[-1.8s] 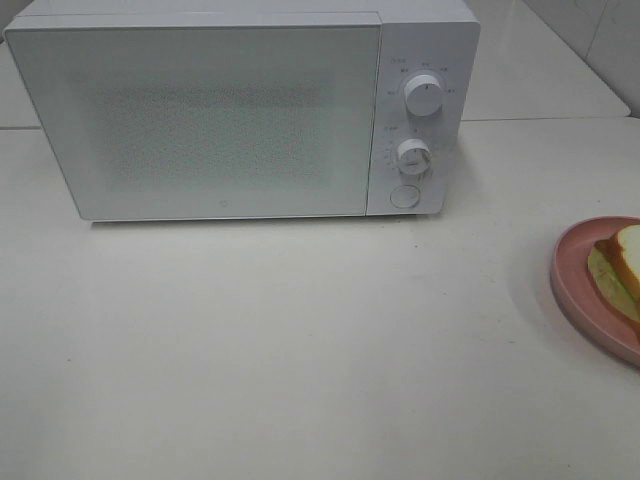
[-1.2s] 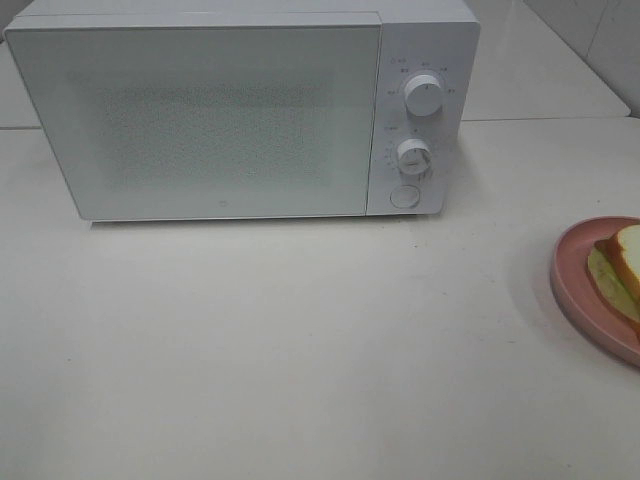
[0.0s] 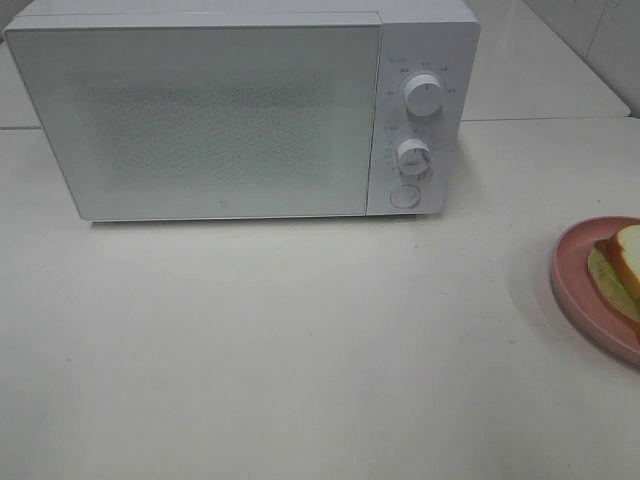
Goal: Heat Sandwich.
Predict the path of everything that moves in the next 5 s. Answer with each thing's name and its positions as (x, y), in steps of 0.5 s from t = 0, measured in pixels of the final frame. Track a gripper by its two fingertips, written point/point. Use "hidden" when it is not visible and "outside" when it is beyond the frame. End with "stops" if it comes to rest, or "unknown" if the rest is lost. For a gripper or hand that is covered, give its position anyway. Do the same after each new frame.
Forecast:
black robot gripper: outside outside outside outside outside (465, 183)/(475, 183) (450, 220)/(460, 220) (448, 226)/(457, 231) (459, 223)/(463, 234) (453, 220)/(456, 232) (443, 217)/(445, 228)

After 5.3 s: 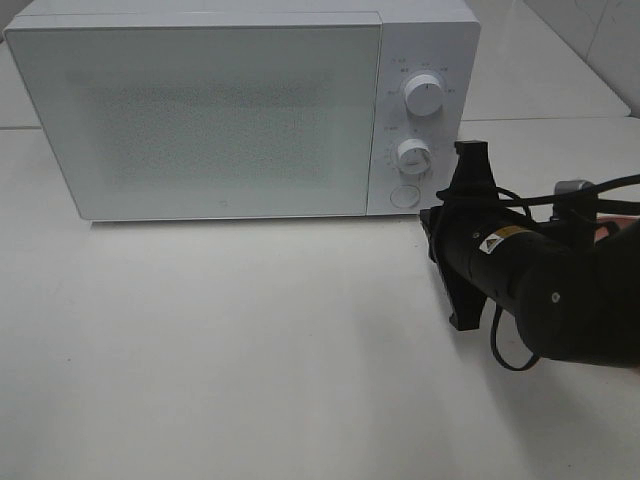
white microwave door: (205, 120) (205, 120) (205, 120) (205, 120) (205, 120) (193, 144) (146, 198) (93, 233) (82, 240) stops
black robot gripper: (437, 216)/(439, 226) (413, 204)/(415, 213) (409, 198)/(411, 206) (408, 194)/(410, 202) (404, 194)/(406, 201) (402, 192)/(404, 199) (401, 193)/(403, 200) (402, 191)/(404, 199) (405, 194)/(406, 202) (404, 209)/(407, 217) (404, 239)/(409, 246)

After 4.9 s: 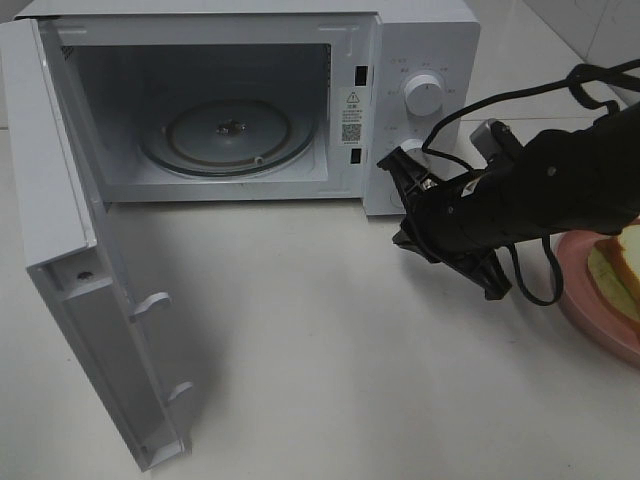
black robot gripper: (400, 232)/(404, 239) (420, 269)/(430, 273) (469, 288)/(505, 282) (523, 285)/(578, 271) (540, 294)/(616, 271) (545, 320)/(627, 296) (558, 321)/(615, 300) (572, 322)/(603, 304) (580, 322)/(596, 307) (581, 323)/(597, 308) (585, 323)/(599, 308)

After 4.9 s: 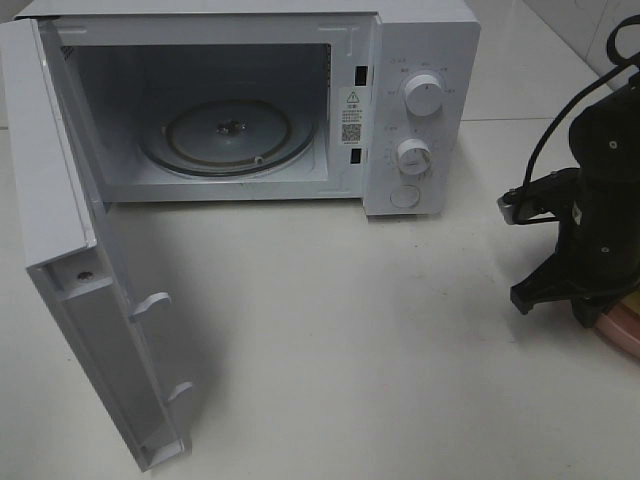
pink plate: (638, 289) (638, 278) (637, 274) (630, 271) (608, 277) (582, 278) (541, 267) (486, 256) (426, 245) (374, 239) (355, 241)
sandwich: (638, 271) (638, 259) hidden hidden hidden (579, 250) (537, 240) (479, 230) (418, 222) (365, 220) (344, 222)
black robot gripper: (585, 325)/(599, 310) (585, 315)/(600, 300) (585, 321)/(599, 306) (583, 326)/(596, 311) (574, 331)/(584, 313) (562, 331)/(570, 312) (540, 322)/(546, 300) (506, 312)/(511, 289) (464, 300)/(468, 278) (427, 292)/(430, 270) (414, 290)/(417, 268)

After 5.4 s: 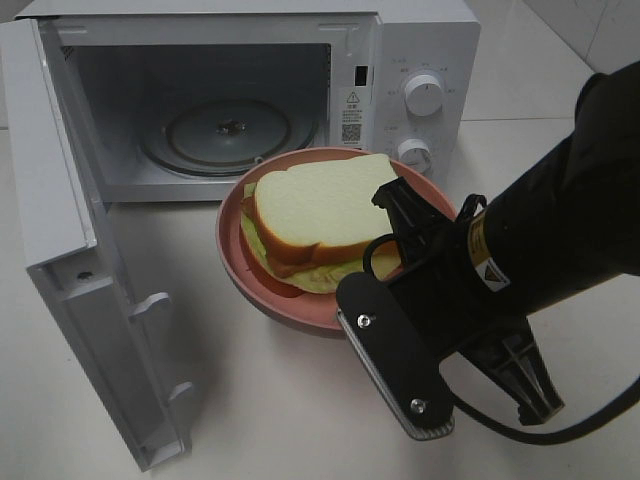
pink plate: (340, 242) (315, 236) (281, 210) (259, 192) (241, 179) (231, 172) (226, 159) (223, 143) (228, 135) (232, 128) (230, 130)
sandwich: (327, 223) (300, 218) (269, 193) (250, 177) (234, 166) (225, 159) (220, 145) (217, 127) (222, 120) (228, 112) (227, 114)
black robot gripper: (404, 289)/(406, 267) (379, 280)/(380, 259) (336, 247)/(337, 228) (310, 226)/(311, 207) (287, 210)/(288, 193) (272, 200)/(273, 183) (260, 184)/(261, 168) (249, 165)/(250, 151) (248, 158)/(249, 144) (247, 150)/(247, 137) (244, 154)/(244, 141)

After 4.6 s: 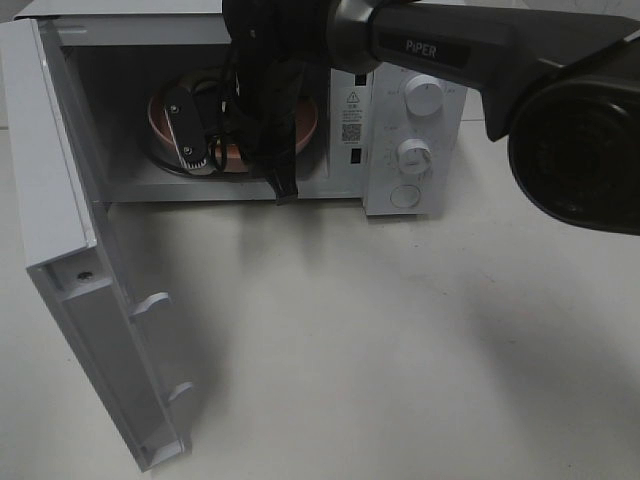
black robot gripper: (247, 149)/(247, 136) (244, 155)/(244, 141) (243, 160)/(242, 135) (242, 168)/(240, 114) (247, 172)/(242, 111) (253, 176)/(245, 108) (262, 181)/(252, 106) (285, 195)/(277, 110) (318, 211)/(313, 116) (370, 237)/(382, 169) (432, 271)/(473, 253)

